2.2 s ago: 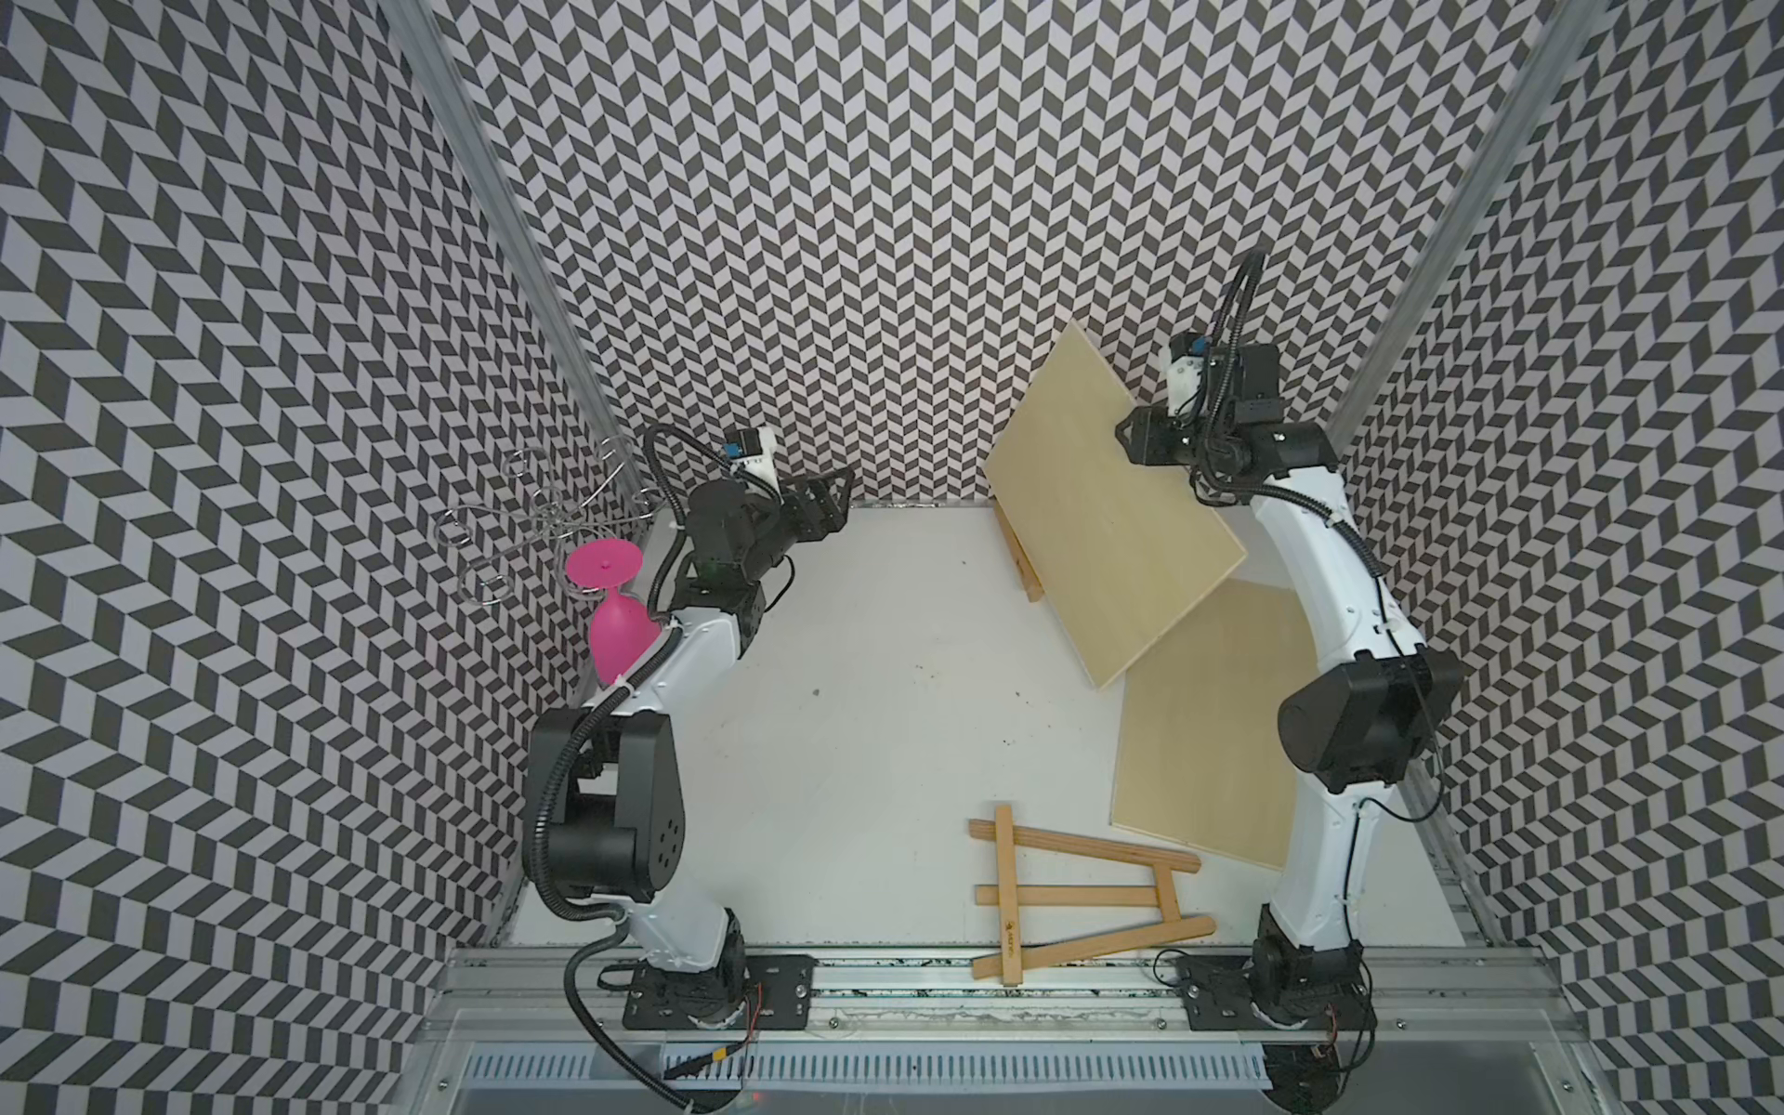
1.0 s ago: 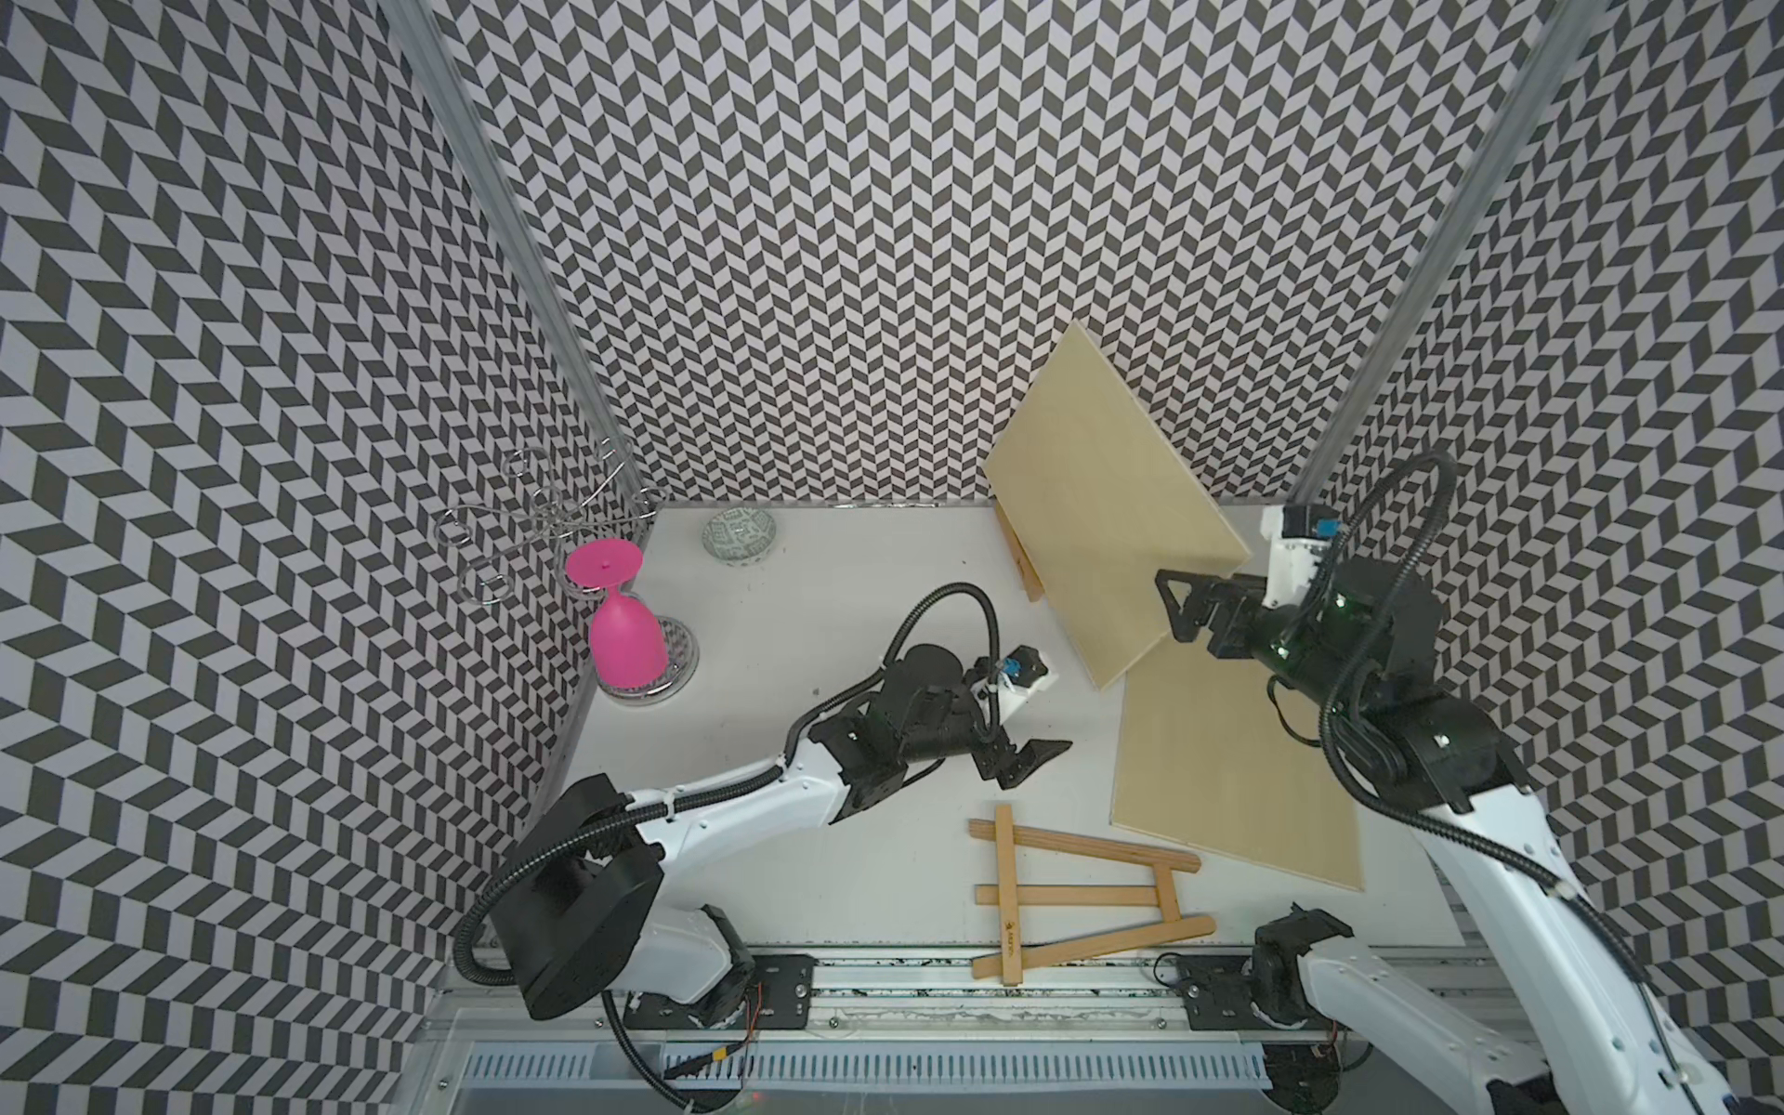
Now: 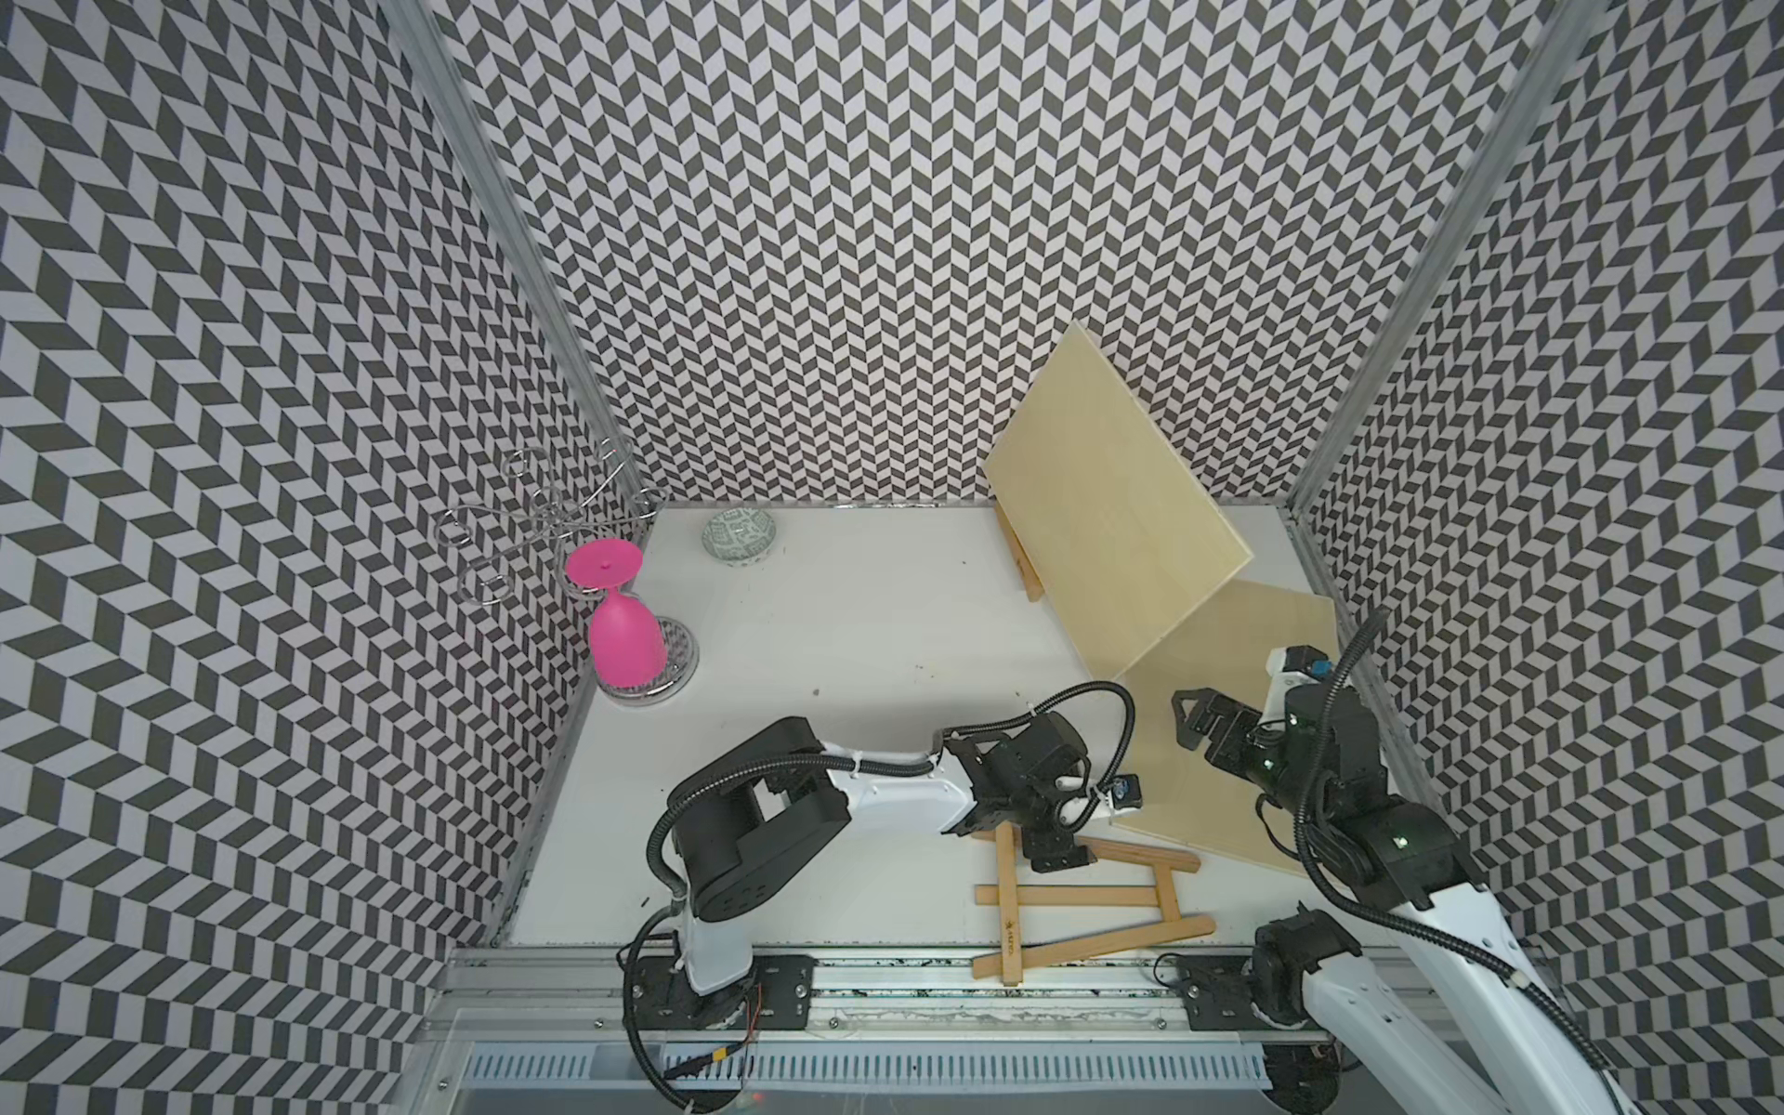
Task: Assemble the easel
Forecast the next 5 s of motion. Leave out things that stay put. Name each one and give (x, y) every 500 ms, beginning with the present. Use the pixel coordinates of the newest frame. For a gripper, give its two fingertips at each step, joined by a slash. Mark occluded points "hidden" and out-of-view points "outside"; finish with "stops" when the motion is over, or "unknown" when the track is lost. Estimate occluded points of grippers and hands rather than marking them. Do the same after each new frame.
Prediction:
small wooden easel frame: (1076, 895) (1077, 890) (1056, 864) (1003, 799) (957, 703) (961, 708) (956, 712) (930, 706) (900, 675) (895, 635) (903, 623)
robot's left gripper: (1088, 799)/(1095, 862) (1079, 816)/(1083, 859) (1075, 815)/(1077, 830) (975, 725)/(982, 737) (913, 649)/(925, 658) (933, 652)/(944, 663) (938, 651)/(948, 662) (879, 666)/(892, 675) (845, 659)/(857, 663) (840, 597)/(853, 600) (861, 592)/(879, 600)
robot's right gripper: (1179, 696)/(1243, 725) (1181, 689)/(1245, 721) (1177, 687)/(1240, 713) (1160, 647)/(1218, 658) (1018, 725)/(1052, 699) (986, 762)/(1000, 709) (951, 751)/(965, 695) (948, 640)/(989, 616) (972, 627)/(1015, 610) (1061, 633)/(1112, 632) (1138, 632)/(1195, 652)

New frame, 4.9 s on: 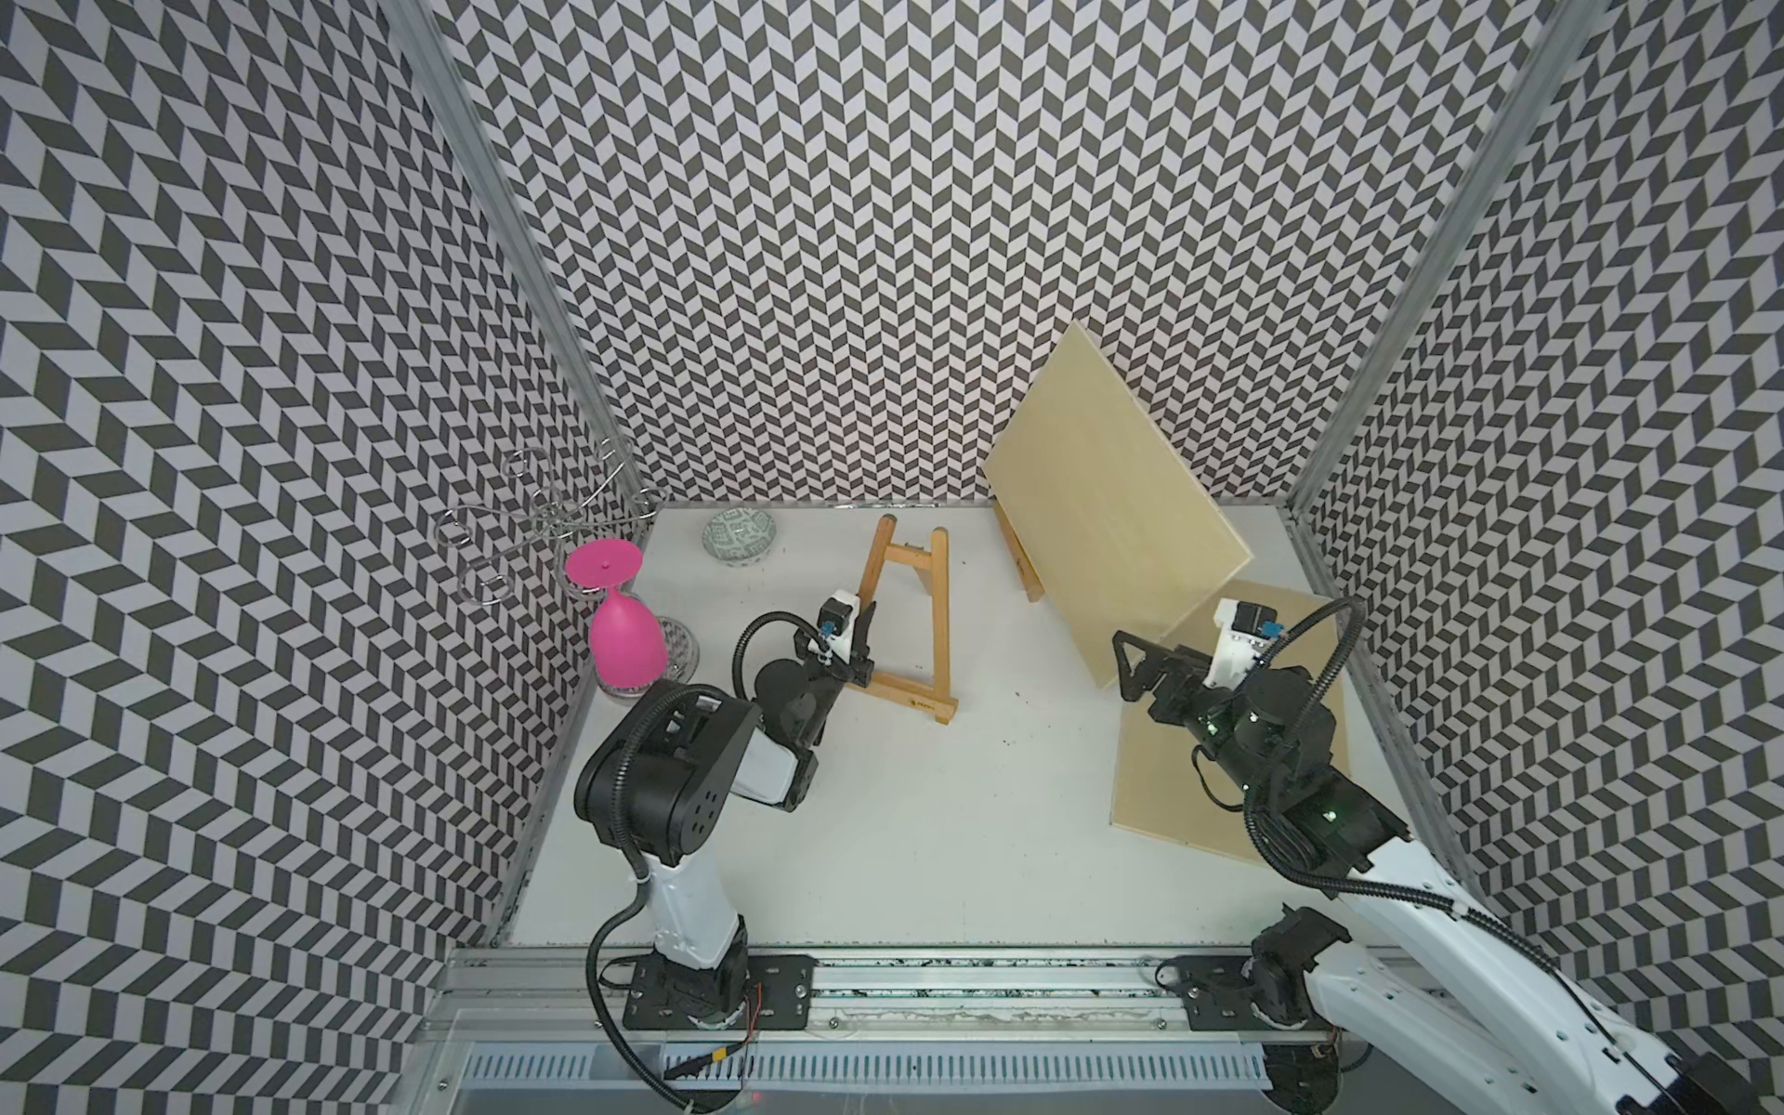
light plywood board: (1232, 725) (1232, 725) (1232, 725) (1232, 725) (1219, 721) (1154, 705) (1154, 706) (1150, 718) (1146, 730) (1135, 743) (1108, 759)
robot's left gripper: (860, 597)/(871, 602) (855, 585)/(884, 600) (906, 614)/(946, 633) (933, 630)/(968, 644) (928, 620)/(949, 629) (923, 601)/(958, 617) (922, 629)/(968, 635) (933, 669)/(981, 670) (924, 694)/(972, 683) (875, 724)/(917, 708) (884, 687)/(914, 679)
robot's right gripper: (1120, 634)/(1175, 648) (1230, 625)/(1288, 664) (1329, 691)/(1369, 757) (1336, 704)/(1366, 770) (1304, 703)/(1338, 765) (1235, 714)/(1271, 773) (1269, 570)/(1298, 610) (1237, 550)/(1266, 584) (1235, 559)/(1271, 598) (1245, 622)/(1283, 666) (1236, 656)/(1276, 701)

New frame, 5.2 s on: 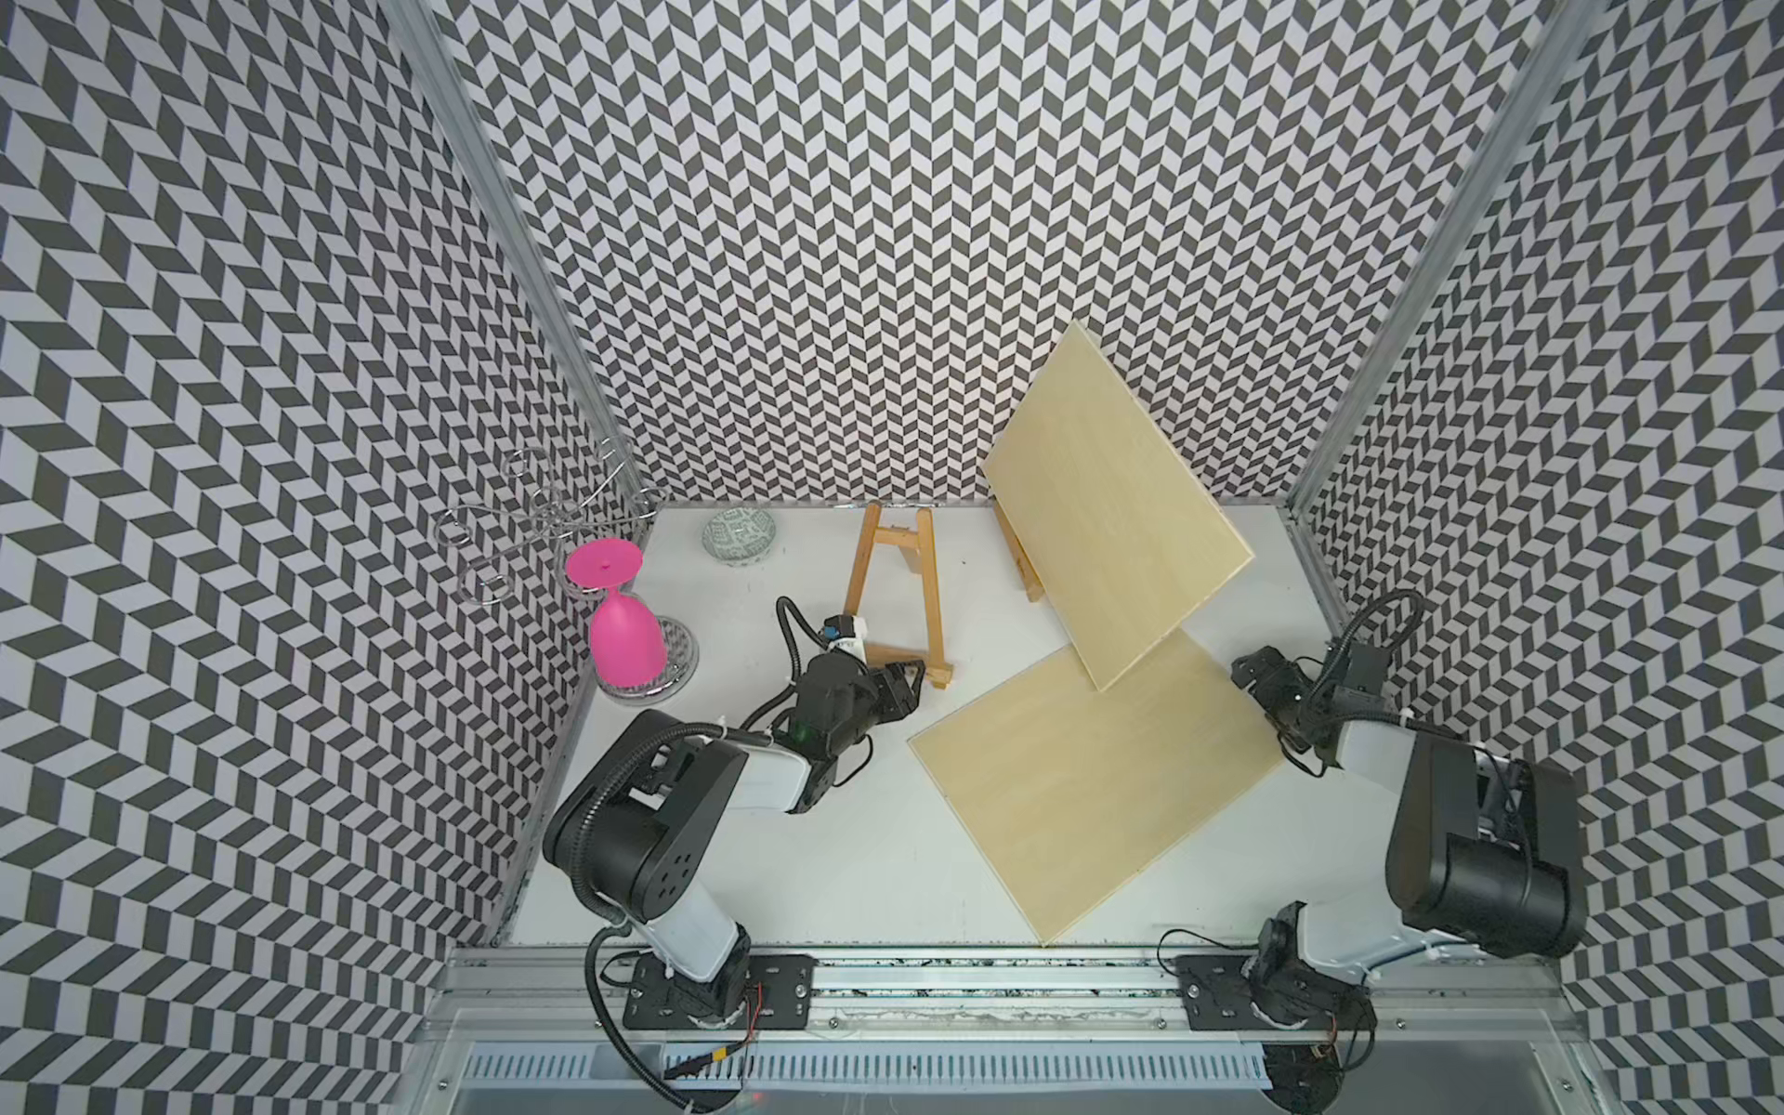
light plywood board: (1098, 764) (1070, 770) (1015, 783) (974, 789) (953, 793) (931, 802) (908, 811) (893, 817) stops
robot's left gripper: (893, 671)/(922, 664) (874, 670)/(914, 658) (819, 744)/(864, 723) (781, 754)/(827, 725) (756, 762)/(810, 726) (740, 759)/(794, 720) (741, 759)/(795, 721) (738, 756)/(789, 716) (764, 757)/(811, 718) (726, 763)/(774, 715) (716, 776)/(764, 724)
robot's right gripper: (1233, 667)/(1272, 713) (1198, 710)/(1237, 753) (1154, 748)/(1193, 784) (1102, 805)/(1150, 832) (1047, 803)/(1099, 814) (1036, 772)/(1089, 784) (1024, 780)/(1068, 793) (1030, 789)/(1064, 816) (1023, 775)/(1062, 792) (1020, 841)/(1071, 852) (1010, 820)/(1060, 832)

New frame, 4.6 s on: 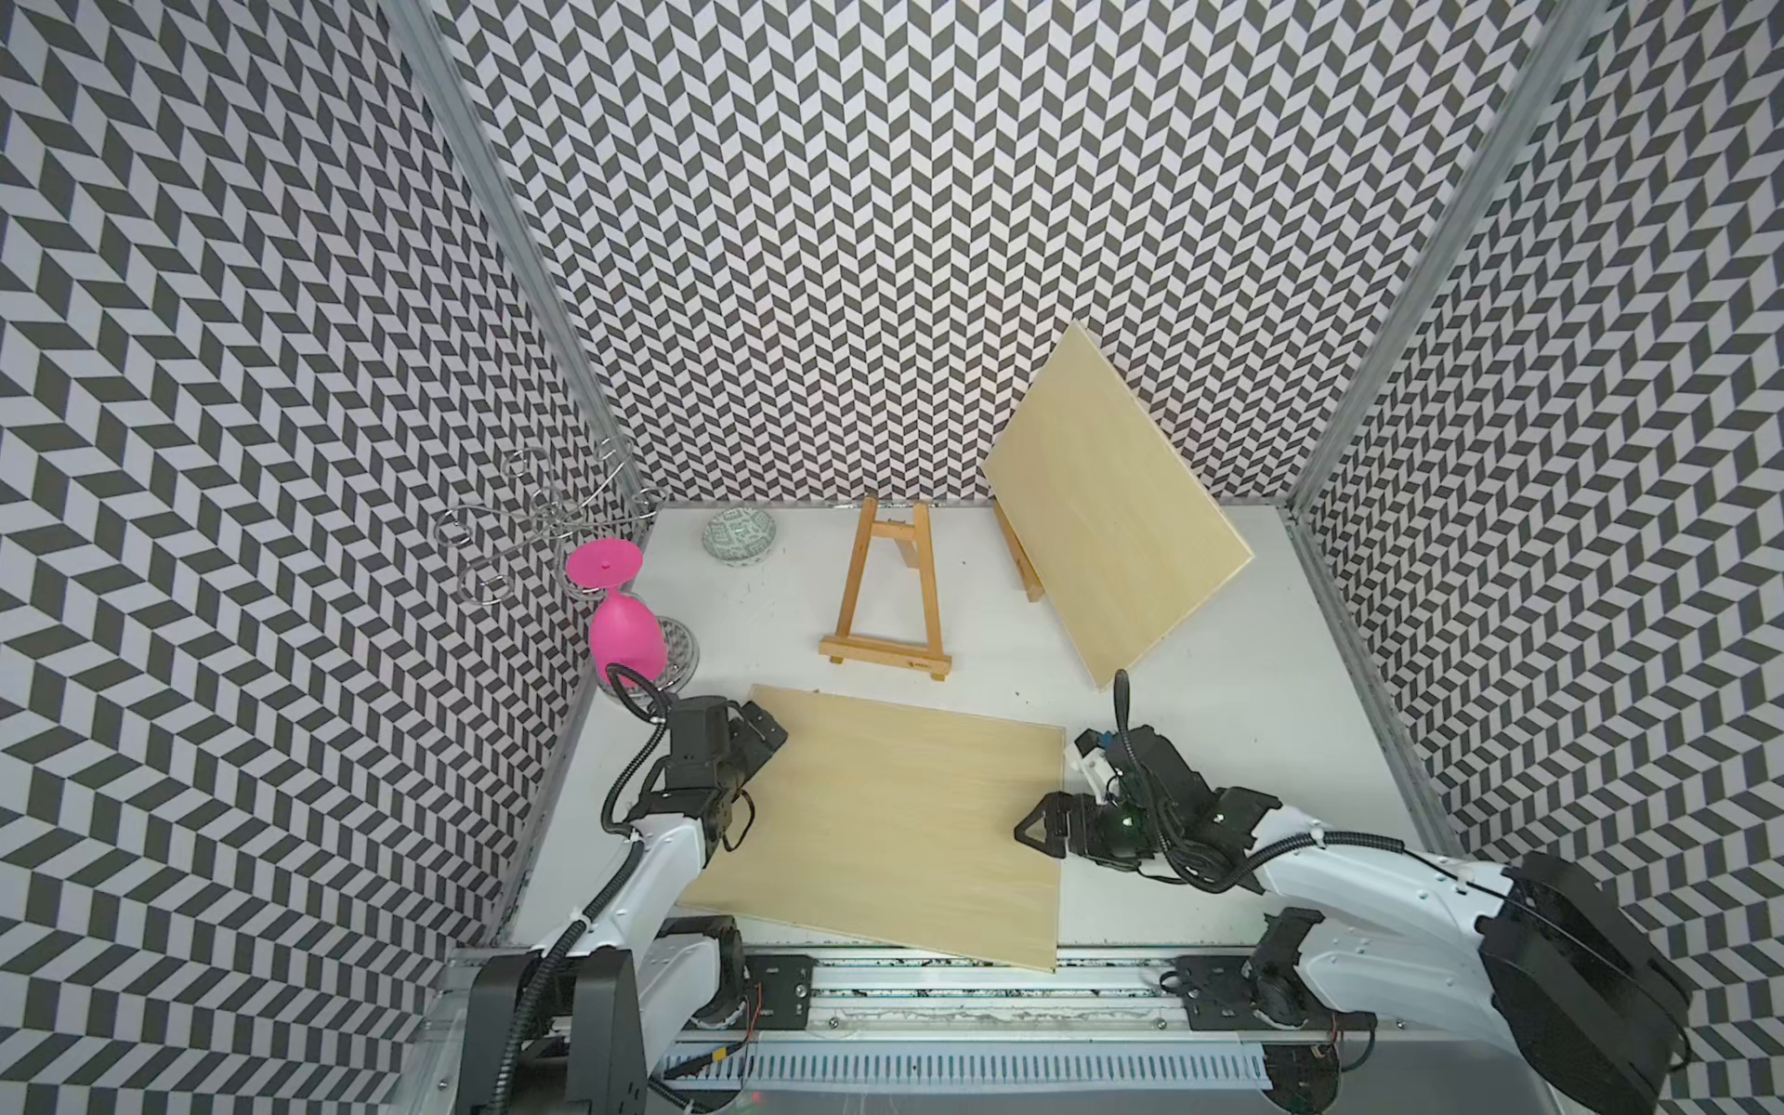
light plywood board: (886, 820) (884, 817) (921, 797) (935, 794) (930, 801) (925, 787) (923, 773) (921, 766) (945, 758) (968, 746) (972, 743)
robot's left gripper: (718, 769)/(766, 718) (723, 774)/(772, 724) (752, 777)/(809, 737) (769, 788)/(824, 747) (768, 779)/(825, 743) (761, 783)/(816, 745) (753, 785)/(808, 746) (749, 784)/(804, 744) (801, 785)/(847, 749) stops
robot's right gripper: (1017, 836)/(1068, 848) (1012, 809)/(1062, 823) (1031, 754)/(1085, 770) (1053, 789)/(1111, 802) (1049, 803)/(1100, 825) (1059, 781)/(1094, 821) (1068, 738)/(1088, 763) (1068, 743)/(1084, 770) (1066, 778)/(1055, 790) (1054, 718)/(1067, 729) (1064, 721)/(1083, 728)

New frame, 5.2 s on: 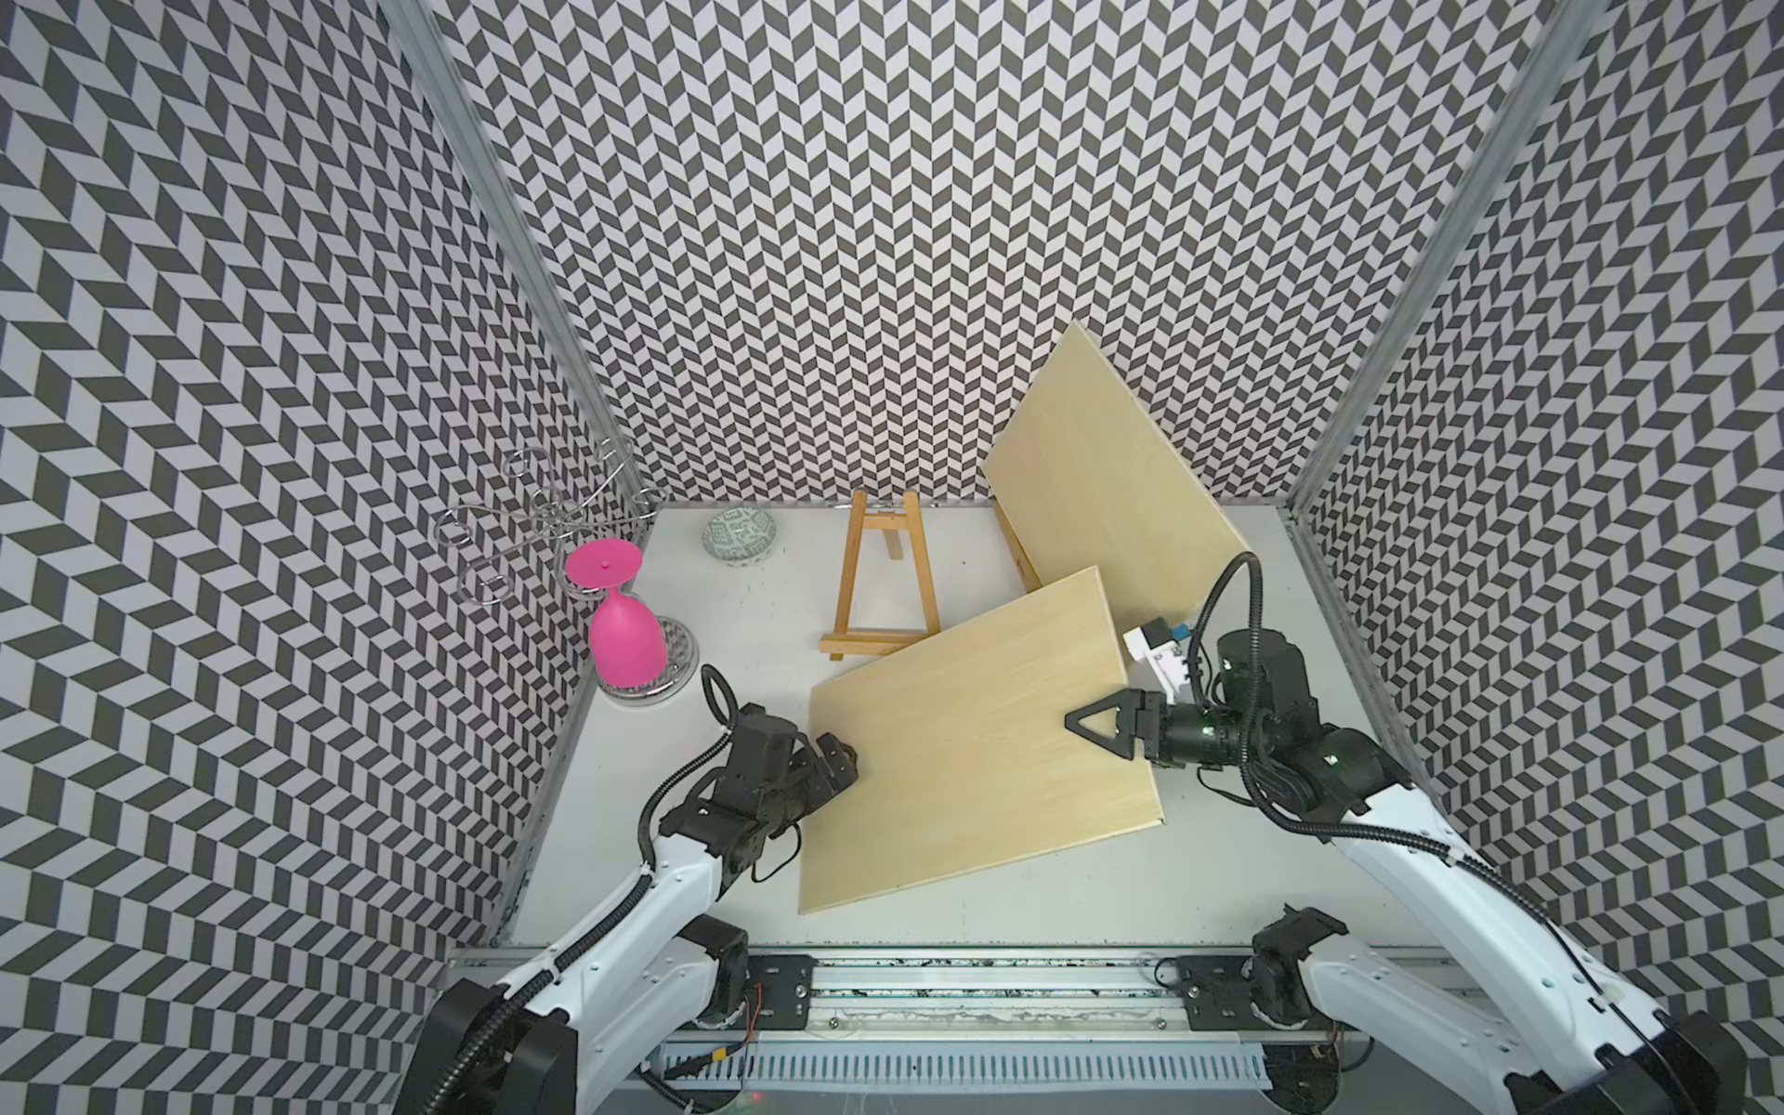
light plywood board: (973, 744) (976, 750) (971, 750) (965, 750) (953, 754) (933, 764) (917, 777) (903, 789) (890, 789) (877, 790) (863, 794)
robot's left gripper: (801, 792)/(853, 754) (787, 679)/(848, 657) (897, 564)/(944, 603) (972, 578)/(986, 639) (985, 619)/(988, 656) (977, 632)/(977, 638) (978, 650)/(979, 657) (1012, 719)/(1013, 726) (996, 738)/(997, 745) (995, 742)/(996, 749) (992, 721)/(997, 756)
robot's right gripper: (1065, 723)/(1085, 729) (1068, 719)/(1085, 716) (1064, 718)/(1079, 713) (1063, 725)/(1075, 713) (1058, 734)/(1068, 719) (1056, 768)/(1062, 744) (1056, 782)/(1059, 749) (1061, 748)/(1072, 696) (1030, 764)/(1034, 701) (1032, 746)/(1040, 710) (1032, 753)/(1034, 740)

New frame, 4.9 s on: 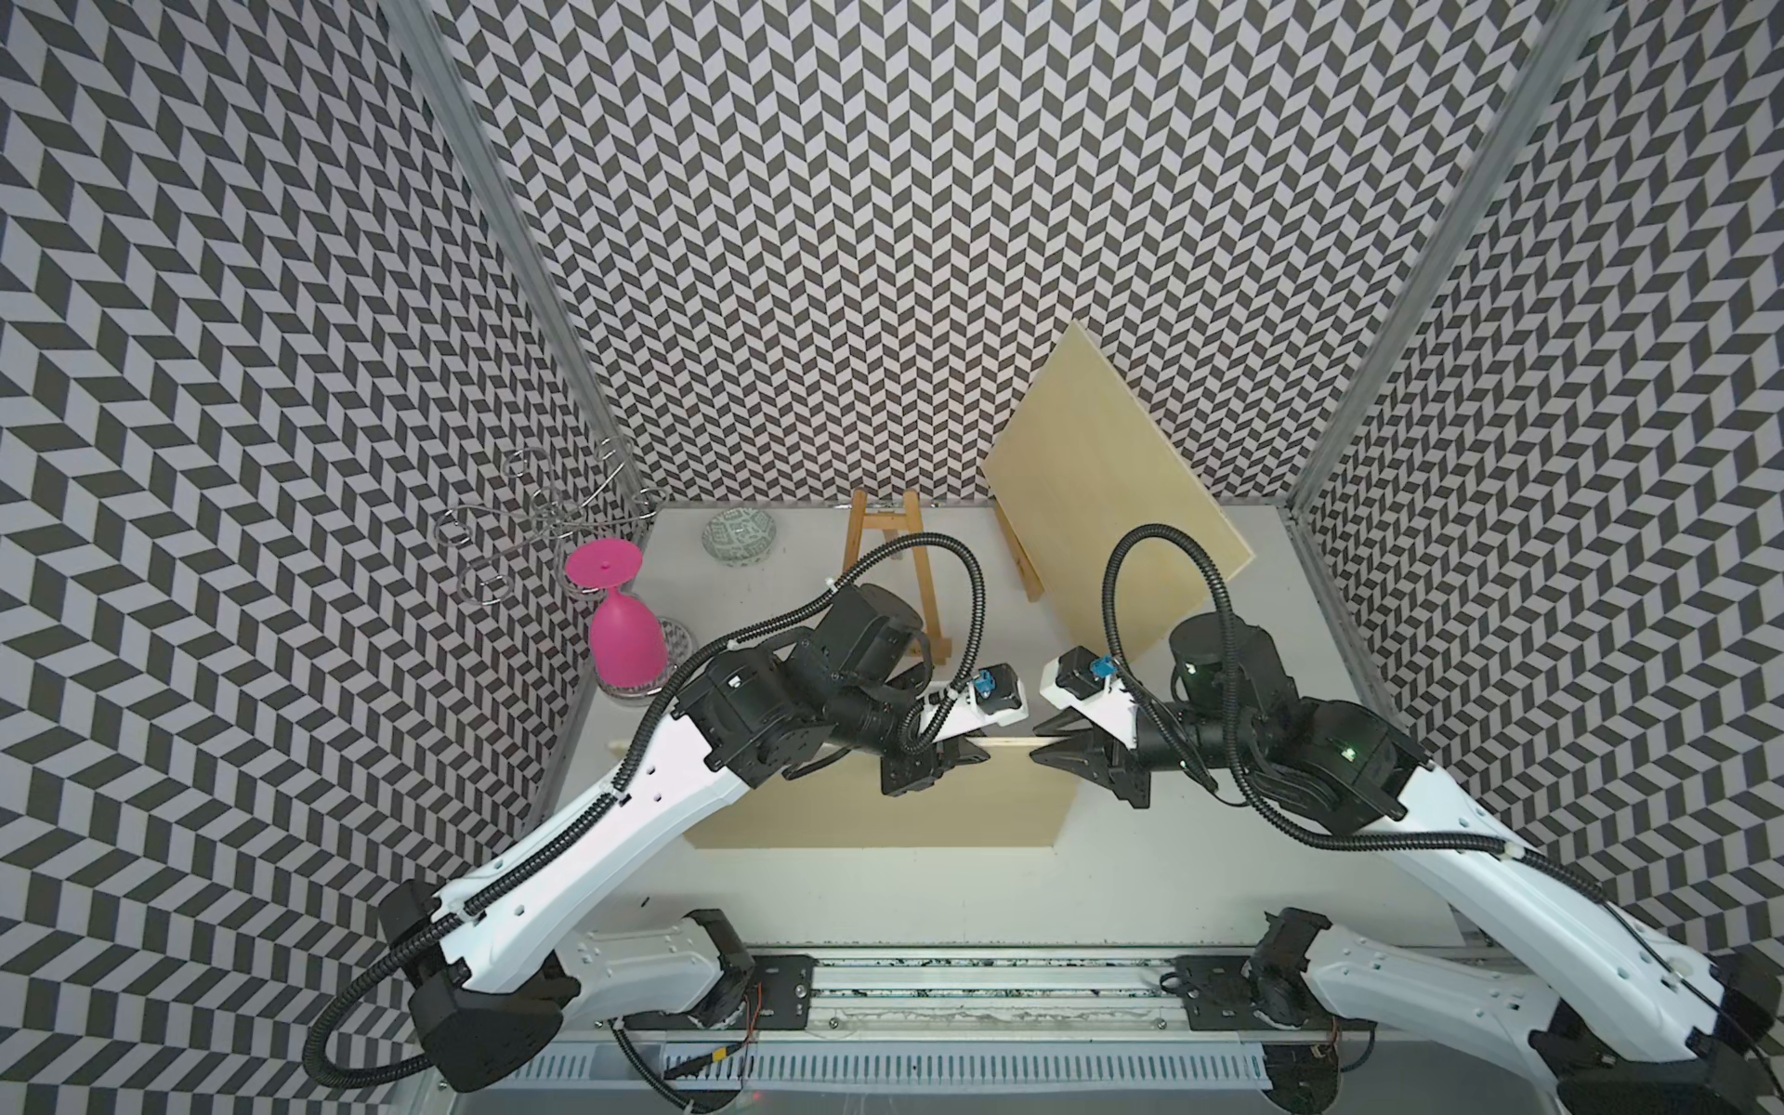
light plywood board: (861, 794) (867, 795) (854, 797) (818, 794) (789, 792) (789, 792) (826, 767) (917, 736) (903, 734) (903, 721) (901, 655)
robot's left gripper: (984, 743)/(986, 759) (905, 624)/(940, 674) (731, 591)/(808, 601) (700, 601)/(780, 596) (679, 600)/(765, 588) (667, 602)/(755, 587) (673, 599)/(761, 587) (725, 589)/(809, 587) (717, 586)/(804, 581) (687, 576)/(770, 565) (665, 543)/(751, 532)
robot's right gripper: (1033, 752)/(1037, 732) (1027, 757)/(1028, 749) (988, 781)/(990, 771) (918, 813)/(921, 791) (885, 796)/(889, 774) (849, 778)/(851, 765) (867, 757)/(868, 749) (990, 739)/(993, 731) (916, 715)/(922, 697) (901, 687)/(903, 679) (929, 629)/(933, 622)

